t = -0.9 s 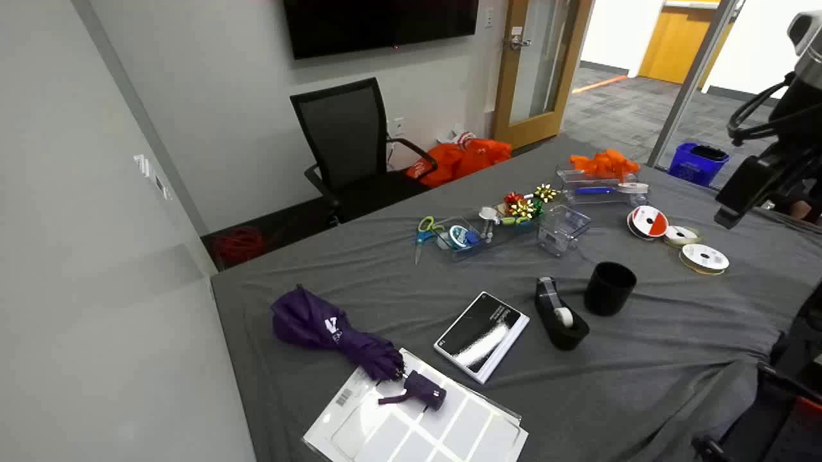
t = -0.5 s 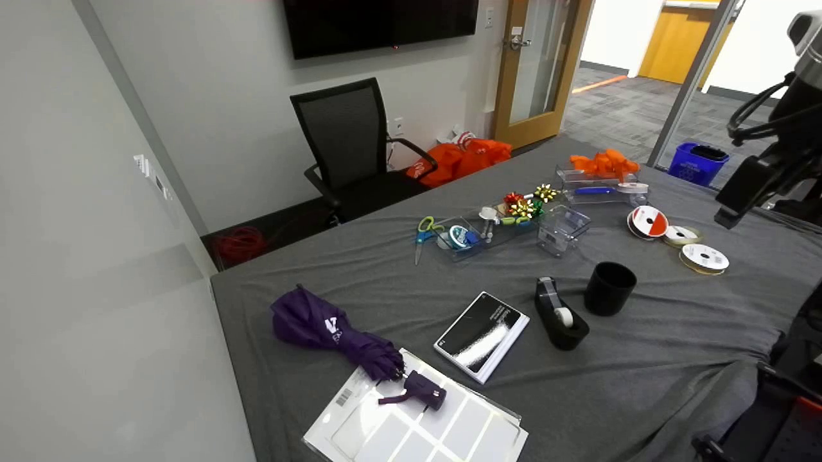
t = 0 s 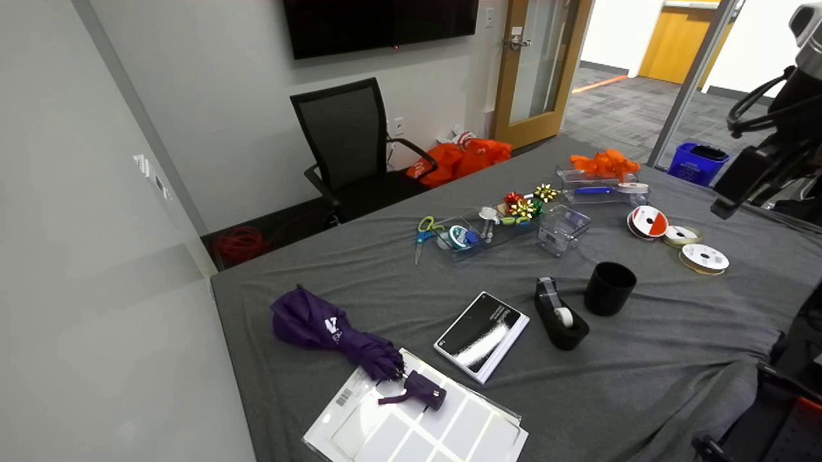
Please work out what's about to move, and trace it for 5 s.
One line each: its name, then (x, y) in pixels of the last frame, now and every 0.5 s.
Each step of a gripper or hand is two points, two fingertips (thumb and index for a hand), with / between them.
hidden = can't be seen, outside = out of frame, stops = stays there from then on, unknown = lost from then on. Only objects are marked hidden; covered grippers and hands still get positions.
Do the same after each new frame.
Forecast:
human hand: outside (819, 168)/(819, 178) (814, 165)/(816, 175) (808, 153)/(813, 162) (802, 153)/(805, 162) (794, 155)/(795, 166) (790, 166)/(784, 183) (796, 169)/(788, 187) (795, 143)/(788, 158) (794, 116)/(787, 130) (792, 111)/(785, 123)
gripper: (768, 179)/(721, 208) (753, 140)/(713, 163) (723, 128)/(691, 142) (717, 131)/(684, 140) (713, 130)/(681, 138) (694, 143)/(666, 146) (686, 148)/(655, 145) (673, 165)/(641, 169) (652, 152)/(628, 161) stops

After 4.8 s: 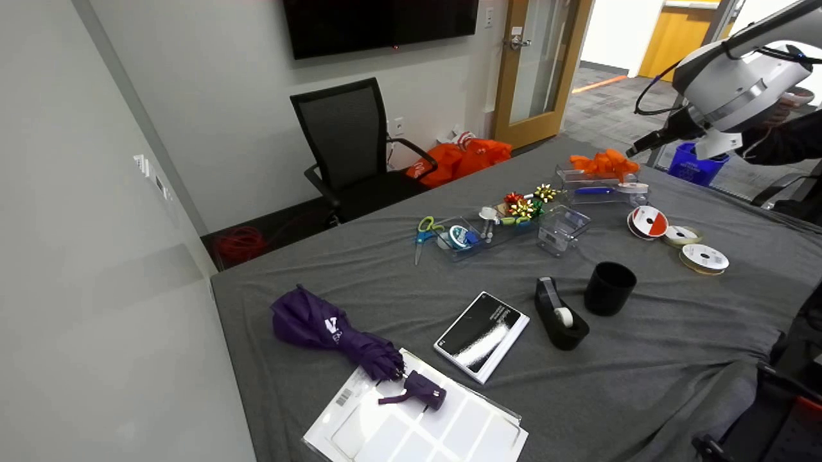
human hand: (794, 100)/(786, 113) (790, 127)/(784, 138) (791, 135)/(785, 144) outside outside (809, 131)/(804, 145) (804, 133)/(797, 147) (793, 137)/(789, 152) (801, 136)/(796, 152) (809, 136)/(802, 151) outside
gripper: (652, 148)/(632, 155) (663, 164)/(638, 165) (668, 198)/(637, 195) (655, 215)/(637, 211) (648, 204)/(647, 204) (654, 206)/(654, 206) (656, 207)/(656, 207) (652, 203)/(652, 203) (650, 206)/(650, 205) (649, 210)/(649, 210) (653, 216)/(652, 216)

